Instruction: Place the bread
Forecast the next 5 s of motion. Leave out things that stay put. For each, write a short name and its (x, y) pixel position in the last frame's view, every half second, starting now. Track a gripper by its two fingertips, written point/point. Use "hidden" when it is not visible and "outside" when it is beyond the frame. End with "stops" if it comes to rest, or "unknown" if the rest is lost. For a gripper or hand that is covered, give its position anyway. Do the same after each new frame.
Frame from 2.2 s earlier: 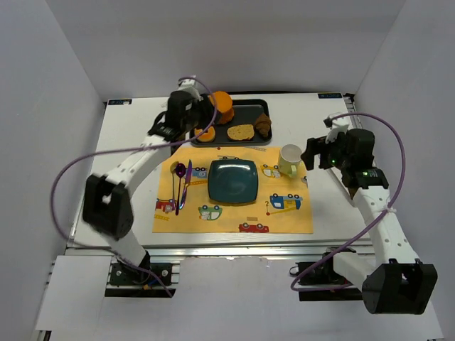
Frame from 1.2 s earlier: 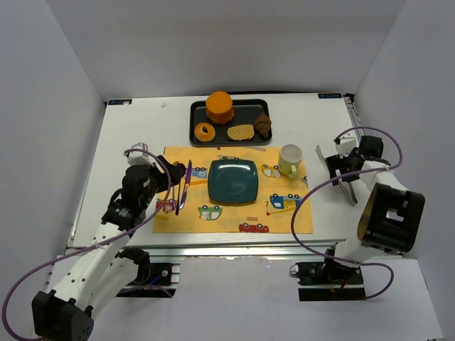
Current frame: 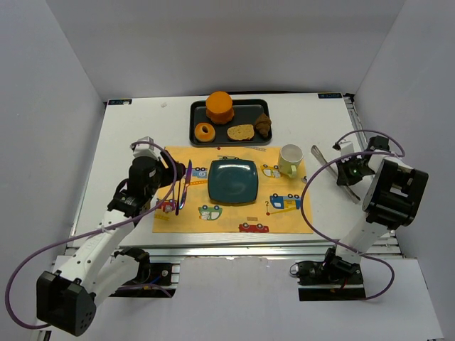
metal tongs: (335, 173) (289, 126) (280, 117) (283, 121) (282, 123) (282, 125) (280, 126) (274, 137) (265, 176) (264, 178) (260, 156)
brown croissant: (262, 125) (262, 125) (262, 125) (262, 125) (262, 125) (262, 125) (259, 122) (248, 135) (236, 182) (238, 188) (242, 184)
robot's right gripper: (339, 183)/(340, 182) (297, 126)/(302, 121) (282, 127)/(288, 121) (286, 128)/(293, 121) (286, 132)/(294, 124) (285, 133)/(293, 126) (286, 128)/(291, 124) (278, 155)/(281, 149) (272, 182)/(275, 174) (271, 185)/(274, 174) (267, 146)/(268, 144)

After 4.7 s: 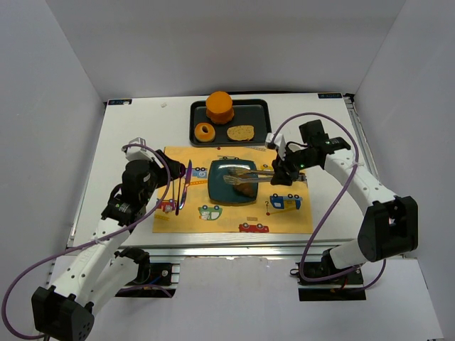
metal tongs: (264, 176) (258, 146) (252, 136) (252, 140) (252, 140) (252, 141) (247, 138) (243, 134) (244, 138) (252, 160) (255, 173)
bread slice: (240, 132) (240, 132) (240, 132) (240, 133) (240, 133) (241, 132) (233, 129) (225, 127) (222, 132) (225, 154) (225, 170)
robot's right gripper: (271, 182)/(273, 174) (265, 133)/(266, 132) (255, 141)/(259, 137) (254, 146)/(259, 141) (253, 147)/(258, 142) (255, 147)/(258, 144) (252, 146)/(255, 143) (248, 138)/(251, 135) (249, 144)/(251, 140) (260, 166)/(262, 162) (263, 179)/(264, 173)

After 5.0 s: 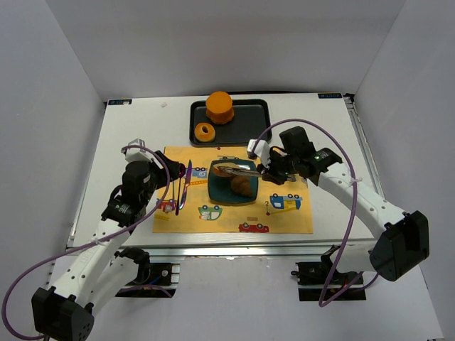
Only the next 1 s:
metal tongs: (255, 173) (255, 178) (308, 154)
robot's right gripper: (263, 178)/(265, 173) (262, 182)/(263, 178) (312, 135)/(314, 134)

